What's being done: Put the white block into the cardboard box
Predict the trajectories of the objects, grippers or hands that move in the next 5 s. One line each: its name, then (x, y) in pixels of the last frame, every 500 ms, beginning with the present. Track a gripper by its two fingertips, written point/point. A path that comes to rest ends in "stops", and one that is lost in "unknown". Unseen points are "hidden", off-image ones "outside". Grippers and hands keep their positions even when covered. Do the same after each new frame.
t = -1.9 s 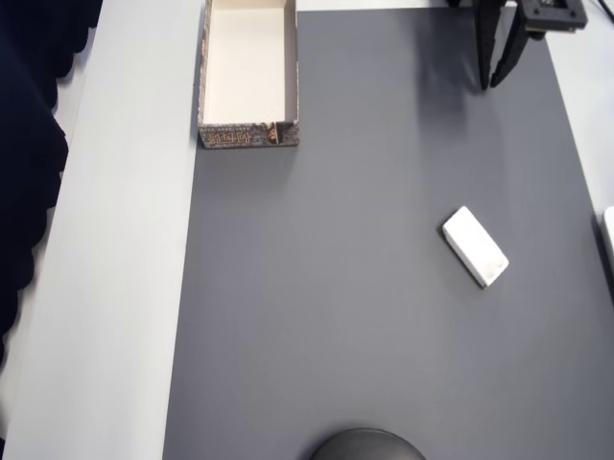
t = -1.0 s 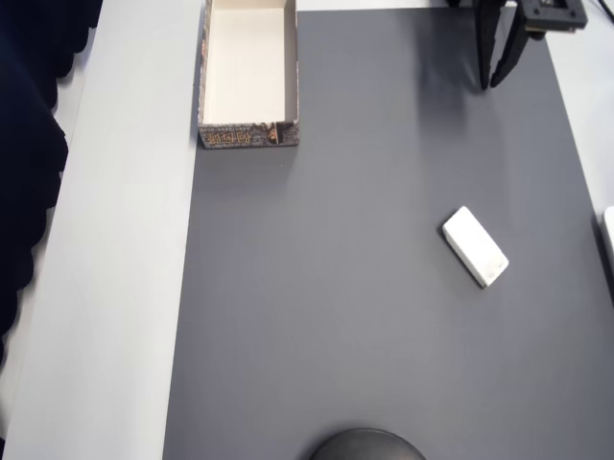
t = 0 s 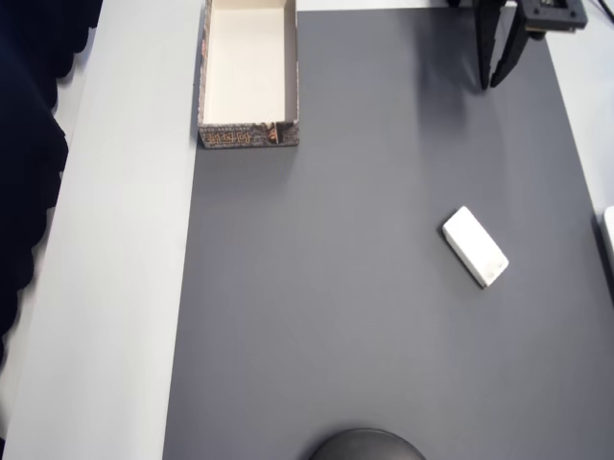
black robot gripper: (485, 88)/(493, 86) (485, 88)/(493, 86) (485, 88)/(494, 86) (490, 83)/(498, 81) (493, 91)/(503, 89) (497, 133)/(507, 131) (487, 152)/(499, 150) (472, 202)/(484, 201) (476, 214)/(487, 213) (480, 226)/(490, 225) (477, 233)/(487, 230)

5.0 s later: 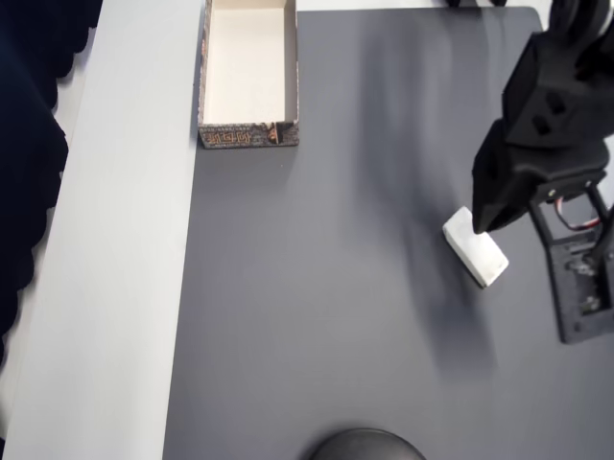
black robot gripper: (477, 233)/(487, 230) (480, 239)/(488, 233) (475, 245)/(491, 230) (472, 249)/(494, 228) (471, 251)/(496, 226) (468, 252)/(495, 225) (464, 251)/(492, 223) (459, 256)/(490, 226) (456, 261)/(488, 228) (456, 265)/(488, 232) (456, 266)/(488, 233)

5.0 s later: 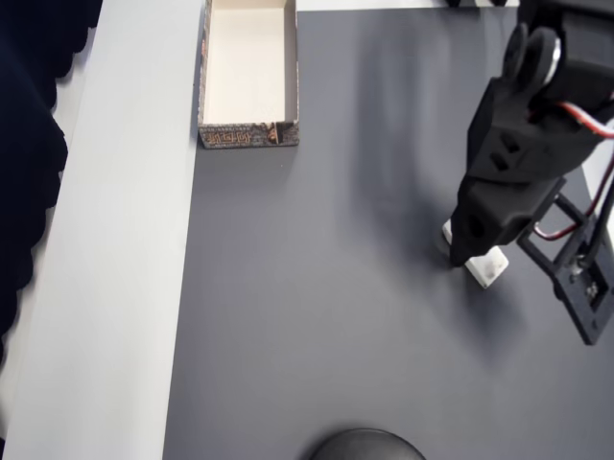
white rectangular block: (475, 246) (474, 248) (474, 250) (473, 252) (476, 225) (472, 185) (442, 137) (383, 74) hidden (256, 18) (254, 24)
black robot gripper: (456, 266)/(488, 233) (460, 268)/(488, 238) (464, 269)/(487, 242) (464, 270)/(486, 243) (467, 243)/(489, 217) (461, 201)/(488, 175) (430, 150)/(459, 127) (367, 84)/(398, 68) outside (241, 22)/(272, 18) (238, 28)/(269, 24)

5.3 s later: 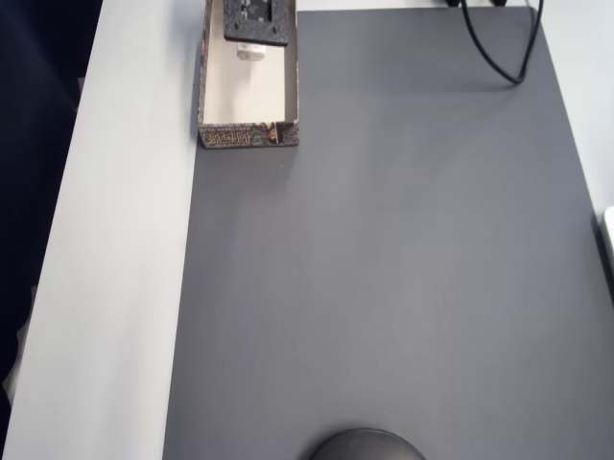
white rectangular block: (251, 30) (255, 54) (254, 60) (251, 59) (248, 60) (248, 64) (246, 65) (249, 75) stops
black robot gripper: (235, 34)/(267, 31) (239, 58)/(271, 55) (238, 64)/(269, 61) (234, 63)/(266, 60) (232, 64)/(264, 61) (231, 68)/(263, 65) (228, 66)/(264, 63) (230, 60)/(275, 55) (245, 33)/(284, 29) (305, 26)/(330, 24) (403, 87)/(415, 84)

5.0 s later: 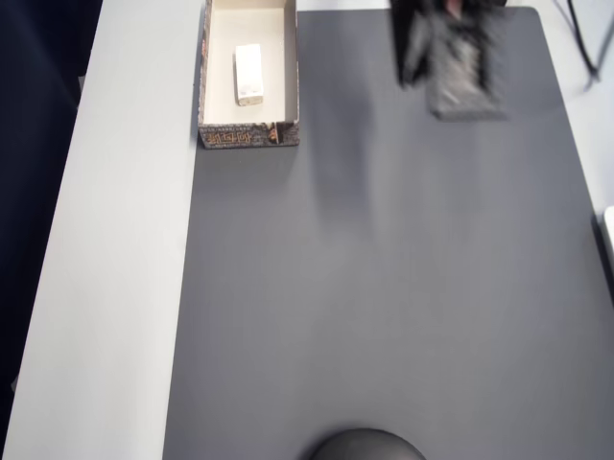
black robot gripper: (403, 87)/(415, 84) (485, 145)/(496, 143) (502, 108)/(512, 105) (509, 80)/(519, 77) (502, 72)/(511, 69) (495, 80)/(504, 78) (492, 89)/(501, 86) (487, 90)/(496, 87) stops

